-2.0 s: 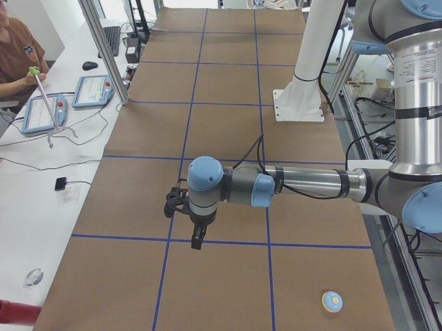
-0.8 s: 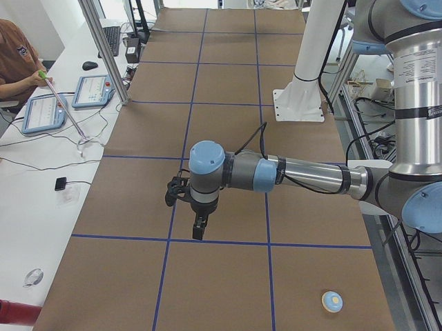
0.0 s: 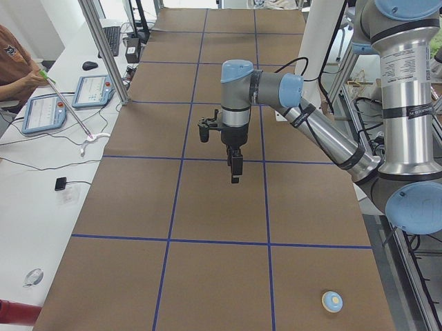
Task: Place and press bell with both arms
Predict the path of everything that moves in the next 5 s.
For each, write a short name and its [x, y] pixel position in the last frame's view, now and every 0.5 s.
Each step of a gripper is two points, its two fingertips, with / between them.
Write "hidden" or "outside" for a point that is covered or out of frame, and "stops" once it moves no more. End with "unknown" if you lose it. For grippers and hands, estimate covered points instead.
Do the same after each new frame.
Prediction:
robot's left gripper: [236, 182]/[232, 166] [253, 173]/[239, 163] [274, 175]/[254, 173] [298, 192]/[273, 196] [302, 230]/[277, 235] [312, 274]/[287, 281] [320, 278]/[296, 286] [326, 280]/[303, 288] [335, 285]/[312, 293] [345, 281]/[322, 290] [349, 289]/[326, 298]

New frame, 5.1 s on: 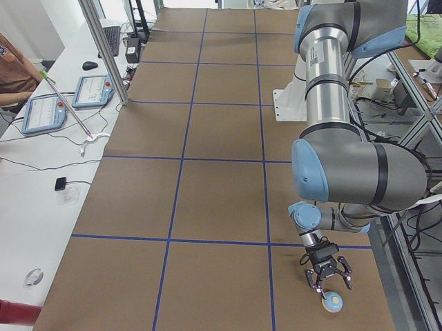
blue and white bell: [332, 301] [332, 301] [332, 301] [332, 301] [332, 301] [332, 301] [332, 301] [335, 291] [340, 271] [344, 255] hidden
robot's left gripper: [349, 291]/[326, 300] [349, 294]/[325, 302] [349, 298]/[325, 306] [348, 297]/[325, 305] [348, 298]/[325, 306] [348, 299]/[325, 307] [347, 300]/[325, 308] [346, 304]/[330, 310] [350, 290]/[333, 296] [356, 252]/[338, 257] [352, 227]/[334, 232]

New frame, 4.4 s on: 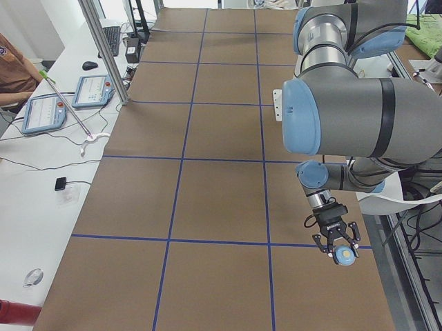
blue and white bell: [344, 255] hidden hidden hidden hidden [234, 125] [227, 118] [216, 108] [206, 98] stops
robot's left gripper: [355, 260]/[337, 266] [354, 233]/[336, 238] [343, 204]/[327, 208] [324, 170]/[309, 173] [292, 149]/[279, 151] [246, 133]/[236, 132] [215, 118]/[210, 112] [203, 103]/[202, 95] stops

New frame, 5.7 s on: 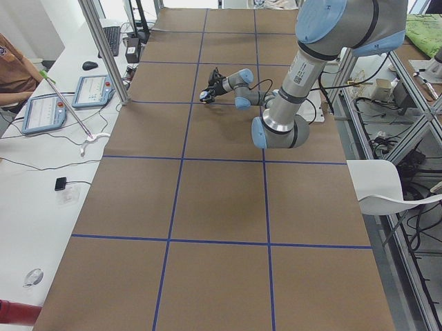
robot's left gripper: [200, 100]/[202, 92] [193, 100]/[195, 93] [192, 101]/[194, 93] [190, 101]/[192, 93] [187, 100]/[190, 89] [171, 104]/[176, 93] [162, 149]/[169, 137] [168, 194]/[179, 178] [173, 221]/[185, 203] [178, 227]/[188, 208] [178, 228]/[188, 209]
robot's right gripper: [221, 5]/[220, 0] [221, 5]/[220, 0] [221, 6]/[220, 0] [221, 5]/[220, 0] [221, 5]/[220, 0] [218, 5]/[217, 0] [204, 15]/[204, 10] [200, 42]/[201, 35] [203, 63]/[205, 57] [199, 79]/[199, 79] [196, 90]/[196, 90]

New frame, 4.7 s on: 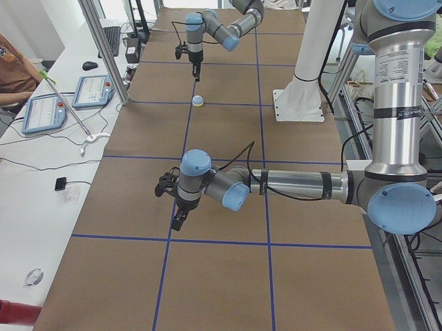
robot's left gripper: [178, 228]/[189, 209] [178, 228]/[188, 209] [177, 228]/[188, 209] [177, 228]/[188, 209] [177, 228]/[187, 209] [176, 228]/[187, 209] [176, 228]/[187, 209] [176, 228]/[187, 209] [178, 229]/[188, 210] [182, 235]/[192, 215] [190, 250]/[199, 228]
robot's right gripper: [198, 83]/[198, 83] [196, 92]/[196, 92] [196, 94]/[196, 94] [195, 96]/[195, 96] [195, 96]/[195, 96] [195, 96]/[195, 96] [197, 98]/[197, 98] [195, 93]/[195, 93] [193, 76]/[193, 74] [199, 47]/[197, 39] [209, 20]/[207, 13]

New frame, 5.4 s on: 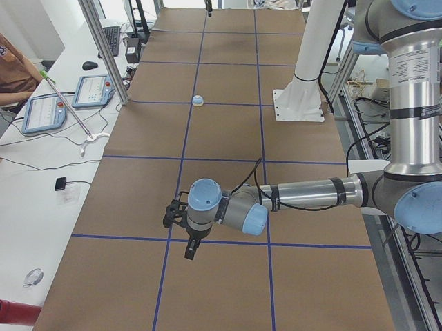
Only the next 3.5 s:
robot's left gripper: [196, 260]/[204, 235] [204, 251]/[209, 226] [210, 256]/[215, 230] [206, 250]/[212, 225] [205, 249]/[210, 224] stops
robot's right gripper: [219, 13]/[217, 7] [224, 9]/[222, 3] [227, 8]/[225, 3] stops

